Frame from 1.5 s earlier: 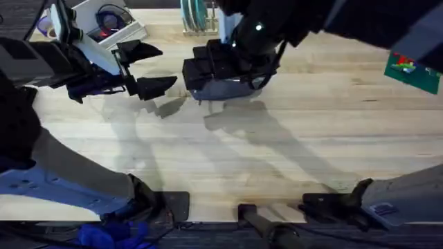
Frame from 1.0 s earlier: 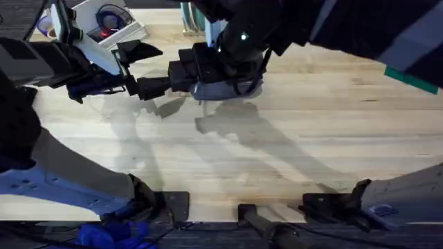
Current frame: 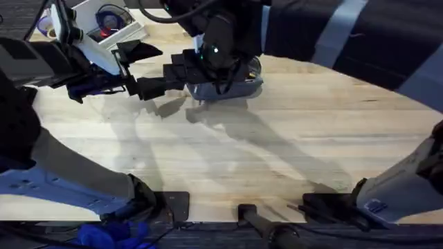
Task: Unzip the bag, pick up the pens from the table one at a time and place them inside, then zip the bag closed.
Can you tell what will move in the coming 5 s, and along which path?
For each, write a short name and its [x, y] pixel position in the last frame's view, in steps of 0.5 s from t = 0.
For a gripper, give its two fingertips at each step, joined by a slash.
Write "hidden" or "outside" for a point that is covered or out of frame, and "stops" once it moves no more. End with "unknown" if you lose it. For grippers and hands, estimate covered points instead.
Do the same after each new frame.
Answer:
robot's left gripper: [162, 53]/[174, 74] [162, 53]/[174, 74] [162, 53]/[174, 74] [162, 53]/[174, 74] [162, 55]/[174, 76] [153, 49]/[166, 70] [147, 47]/[161, 68] stops
robot's right gripper: [183, 85]/[219, 82] [176, 78]/[212, 76] [179, 78]/[214, 76] [179, 81]/[213, 78] [180, 82]/[213, 79] [183, 80]/[214, 78] [184, 79]/[215, 78] [186, 79]/[214, 79] [192, 83]/[213, 82] [195, 83]/[212, 82] [200, 81]/[205, 81]

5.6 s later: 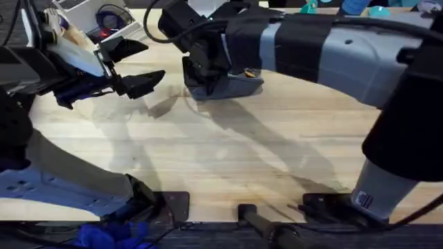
robot's left gripper: [147, 47]/[161, 68] [147, 47]/[161, 68] [147, 47]/[161, 68] [147, 47]/[161, 68] [148, 48]/[160, 66] [158, 48]/[169, 67] [179, 56]/[189, 77] [192, 64]/[200, 85] [196, 74]/[196, 74] stops
robot's right gripper: [203, 81]/[203, 81] [203, 81]/[203, 81] [203, 77]/[203, 77] [202, 75]/[202, 75] [202, 75]/[202, 75] [202, 75]/[202, 75] [202, 75]/[202, 75] [202, 75]/[202, 75] [202, 75]/[202, 75] [204, 76]/[204, 76] [212, 80]/[212, 80]

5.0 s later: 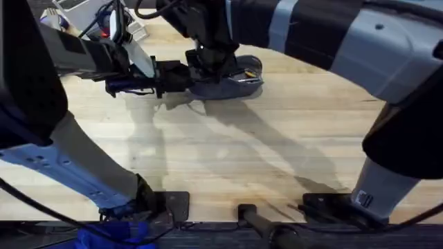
robot's right gripper: [212, 80]/[212, 80] [222, 77]/[222, 77] [228, 76]/[228, 76] [246, 73]/[246, 73] [261, 72]/[261, 72] [270, 69]/[270, 69] [270, 69]/[270, 69] [270, 69]/[270, 69] [260, 70]/[281, 67] [247, 59]/[279, 56] [241, 49]/[275, 48]

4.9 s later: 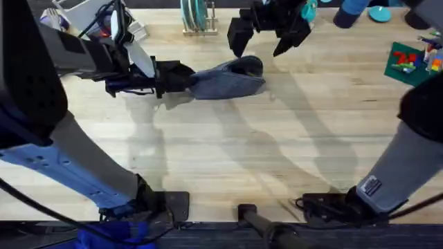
robot's right gripper: [241, 53]/[274, 52] [244, 42]/[280, 42] [243, 45]/[277, 47] [236, 52]/[260, 61] [234, 57]/[254, 66] [226, 62]/[246, 71] [216, 61]/[236, 70] [213, 56]/[231, 68] [215, 50]/[231, 65] [214, 41]/[231, 58] [219, 45]/[236, 62]

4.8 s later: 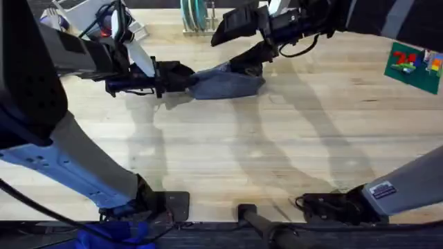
robot's right gripper: [215, 42]/[231, 59] [229, 58]/[249, 71] [234, 61]/[256, 71] [227, 63]/[248, 72] [218, 63]/[239, 72] [210, 57]/[229, 70] [209, 54]/[225, 69] [208, 37]/[224, 55] [202, 50]/[219, 67] [215, 53]/[238, 66] [231, 71]/[262, 74]

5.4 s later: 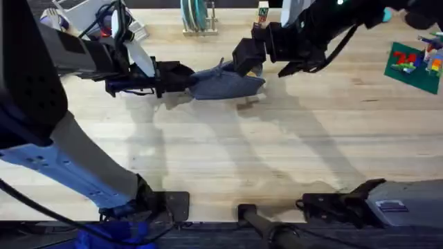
robot's right gripper: [244, 72]/[279, 73] [246, 71]/[285, 67] [237, 64]/[276, 60] [217, 58]/[255, 54] [210, 63]/[247, 58] [206, 66]/[240, 62] [202, 64]/[236, 59] [201, 67]/[232, 63] [197, 75]/[227, 71] [198, 76]/[229, 73] [199, 79]/[229, 76]

